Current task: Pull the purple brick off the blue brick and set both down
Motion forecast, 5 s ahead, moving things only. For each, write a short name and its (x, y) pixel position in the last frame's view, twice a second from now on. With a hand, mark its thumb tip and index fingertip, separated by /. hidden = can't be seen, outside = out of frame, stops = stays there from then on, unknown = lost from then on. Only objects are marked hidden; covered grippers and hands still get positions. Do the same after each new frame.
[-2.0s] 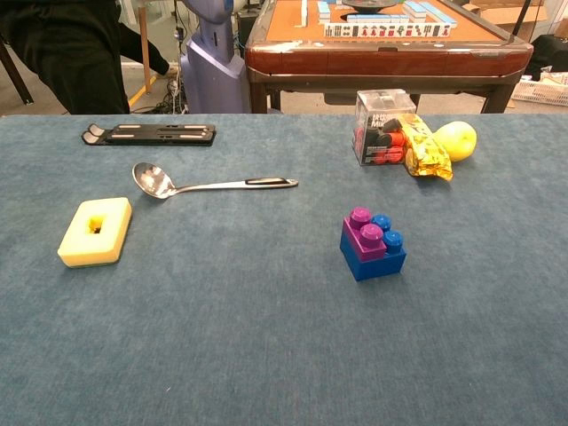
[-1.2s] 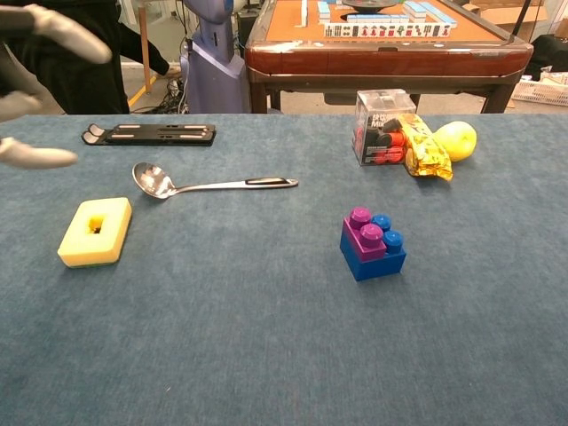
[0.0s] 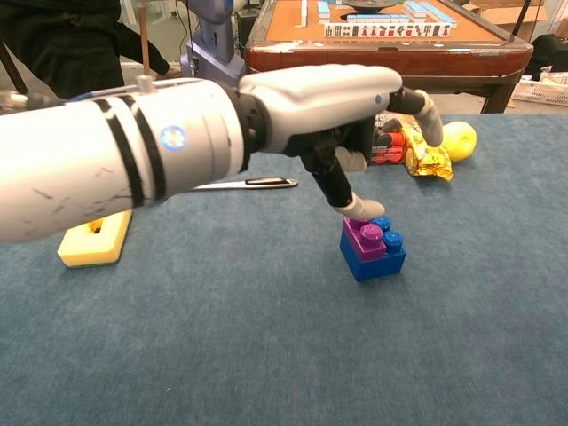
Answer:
purple brick: (364, 234) (364, 234) (364, 234) (364, 234) (361, 236) (342, 247) (304, 269) stops
blue brick: (373, 248) (373, 248) (373, 248) (373, 248) (371, 248) (357, 248) (325, 249) stops
left robot hand: (382, 210)/(436, 143) (386, 236)/(435, 185) (379, 254)/(425, 211) (363, 259)/(403, 223) (351, 260)/(384, 229) (331, 255)/(357, 228) (300, 246)/(317, 223) (238, 208)/(272, 159) (159, 192)/(196, 126) (148, 198)/(184, 132) (146, 205)/(183, 138)
right robot hand: outside outside outside outside outside outside outside (566, 186)/(533, 106) (441, 226)/(399, 155) (371, 256)/(333, 191) (340, 268)/(309, 210)

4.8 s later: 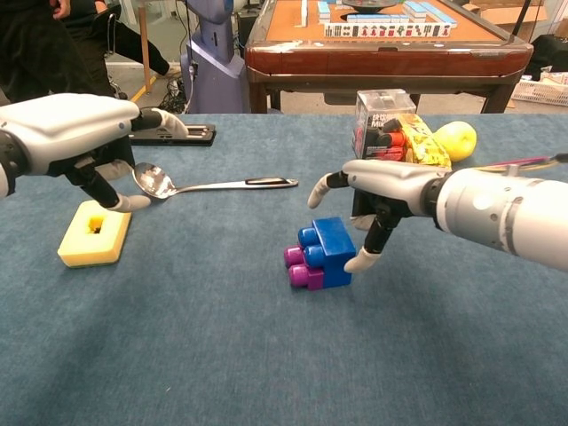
purple brick: (304, 269) (302, 265) (301, 266) (296, 263) (288, 213) (283, 146) (277, 90) (279, 76) (278, 66) (274, 60) (270, 57)
blue brick: (328, 252) (324, 251) (323, 252) (319, 250) (319, 207) (316, 148) (304, 100) (304, 92) (302, 85) (298, 81) (295, 78)
left robot hand: (148, 201)/(186, 135) (143, 209)/(180, 144) (146, 216)/(184, 150) (146, 213)/(184, 147) (149, 172)/(180, 106) (157, 130)/(186, 64) (165, 103)/(191, 36) (205, 71)/(227, 14) (239, 61)/(264, 4) (260, 81)/(292, 15) (268, 91)/(298, 27)
right robot hand: (346, 269)/(311, 206) (331, 267)/(304, 216) (329, 271)/(309, 224) (326, 267)/(306, 222) (322, 225)/(306, 175) (317, 167)/(311, 113) (311, 122)/(316, 62) (311, 112)/(319, 54) (310, 105)/(320, 47) (305, 102)/(317, 42) (302, 100)/(315, 40)

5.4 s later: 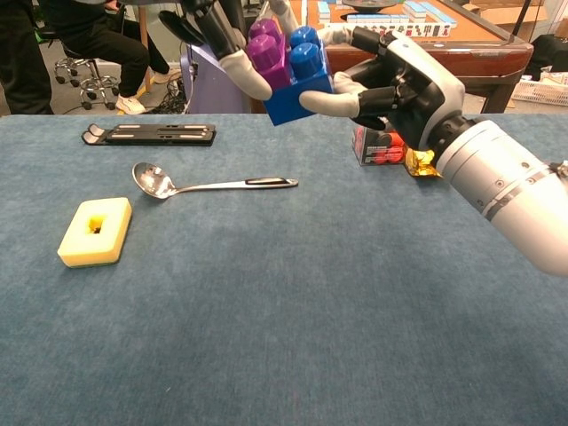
purple brick: (268, 55) (271, 59) (272, 58) (275, 56) (272, 54) (264, 53) (255, 68) (255, 119) (272, 195) (292, 256) (270, 271)
blue brick: (295, 77) (296, 82) (295, 84) (295, 84) (295, 87) (298, 92) (313, 96) (337, 111) (359, 142) (374, 181) (372, 196)
left robot hand: (268, 96)/(293, 35) (274, 99)/(292, 39) (279, 99)/(294, 41) (285, 97)/(297, 41) (283, 94)/(294, 42) (277, 91)/(285, 44) (267, 106)/(275, 59) (264, 157)/(276, 110) (279, 232)/(293, 181) (298, 294)/(312, 241) (286, 304)/(311, 227)
right robot hand: (301, 99)/(314, 38) (301, 104)/(314, 43) (299, 107)/(315, 46) (299, 111)/(316, 49) (300, 112)/(316, 51) (304, 113)/(317, 54) (319, 120)/(330, 58) (345, 135)/(349, 72) (367, 164)/(359, 105) (384, 199)/(366, 146) (383, 213)/(362, 165)

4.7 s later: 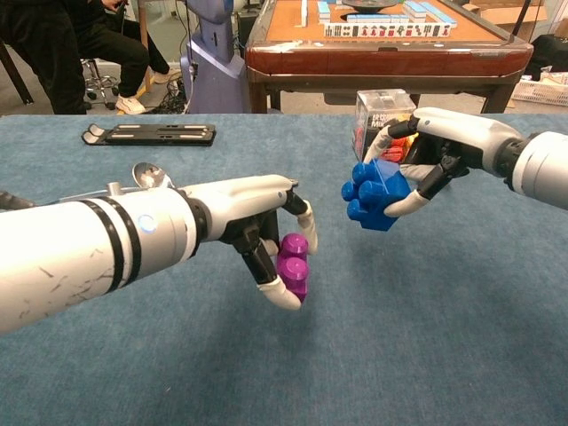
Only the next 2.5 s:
purple brick: (292, 268) (256, 273) (247, 278) stops
blue brick: (375, 194) (370, 197) (318, 234) stops
left robot hand: (297, 306)/(312, 252) (279, 302)/(311, 209) (234, 272)/(267, 177) (110, 219)/(141, 121) outside outside
right robot hand: (386, 211)/(366, 162) (381, 215)/(360, 167) (394, 201)/(366, 111) (485, 192)/(440, 98) outside outside

